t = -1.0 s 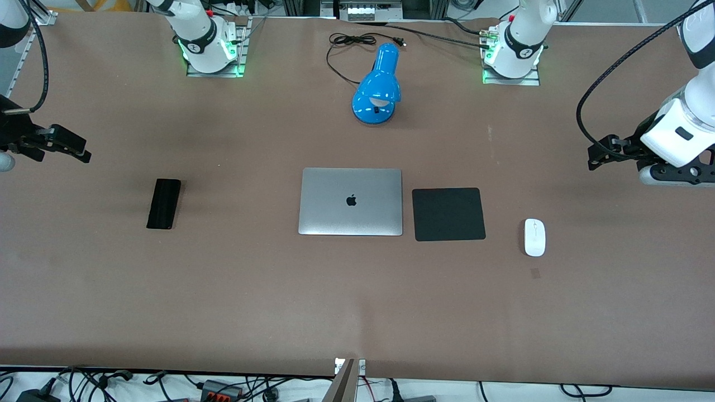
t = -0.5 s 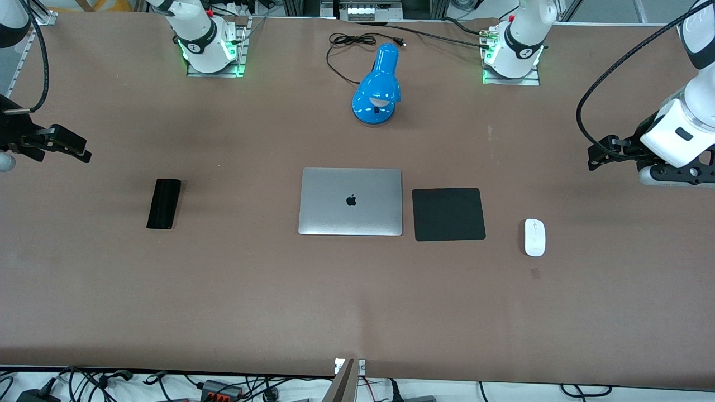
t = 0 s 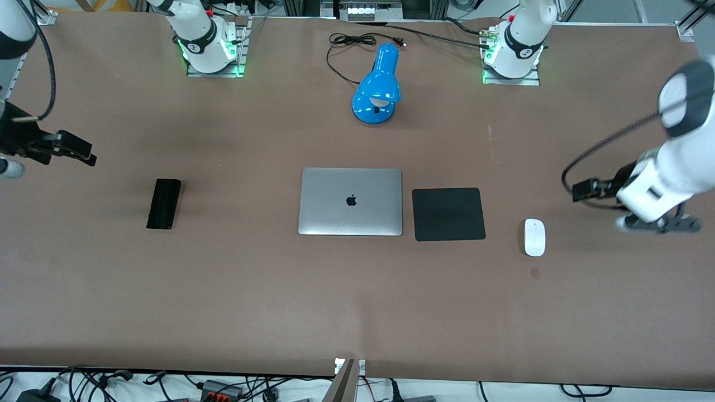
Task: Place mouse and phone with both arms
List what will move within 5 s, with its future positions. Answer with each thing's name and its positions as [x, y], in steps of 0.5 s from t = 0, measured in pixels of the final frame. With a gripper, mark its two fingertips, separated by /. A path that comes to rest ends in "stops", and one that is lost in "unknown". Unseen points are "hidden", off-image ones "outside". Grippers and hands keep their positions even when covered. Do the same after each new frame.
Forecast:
black phone: [164, 203] [164, 203] [164, 203] [164, 203] [164, 203] [164, 203] [164, 203] [165, 202] [164, 204] [197, 211] [239, 213]
white computer mouse: [535, 237] [535, 237] [535, 237] [535, 237] [535, 237] [534, 237] [533, 237] [518, 227] [473, 214] [455, 216] [452, 218]
robot's left gripper: [574, 197]/[614, 199] [539, 228]/[572, 230] [525, 234]/[555, 236] [518, 238]/[548, 242] [517, 235]/[546, 241] [517, 234]/[545, 240] [520, 234]/[540, 238] [510, 228]/[529, 232] [461, 212]/[480, 214] [440, 214]/[459, 215] [439, 214]/[461, 216]
robot's right gripper: [51, 161]/[92, 162] [88, 189]/[126, 190] [124, 205]/[155, 207] [139, 207]/[168, 210] [145, 206]/[173, 208] [146, 205]/[173, 207] [151, 206]/[178, 207] [154, 205]/[176, 206] [153, 206]/[176, 206] [180, 216]/[204, 214] [228, 216]/[251, 215]

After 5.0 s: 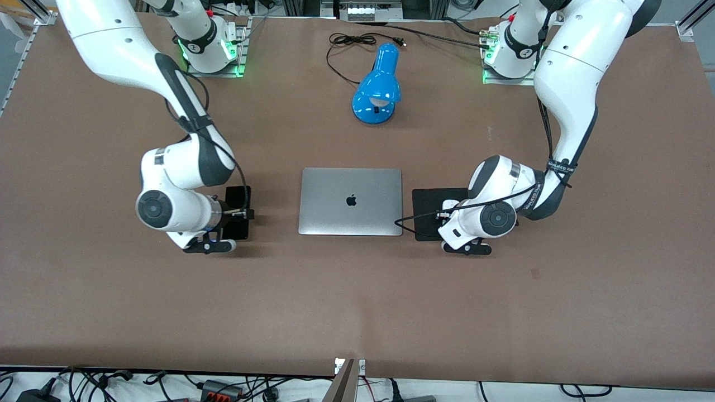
black phone: [237, 213] [268, 211] [279, 209] stops
robot's left gripper: [439, 214]/[461, 216] [457, 221]/[487, 220] [530, 226]/[564, 219] [576, 191]/[617, 185] [578, 187]/[620, 182] [582, 191]/[624, 185] [582, 173]/[626, 168] [585, 176]/[628, 171] [580, 175]/[623, 171] [570, 170]/[614, 168] [568, 167]/[612, 168]
robot's right gripper: [225, 216]/[249, 215] [256, 213]/[279, 214] [266, 211]/[289, 212] [264, 211]/[286, 210] [258, 212]/[286, 211] [202, 214]/[237, 215] [121, 206]/[160, 209] [39, 197]/[84, 199] [27, 192]/[73, 194] [41, 167]/[84, 168] [44, 160]/[87, 161]

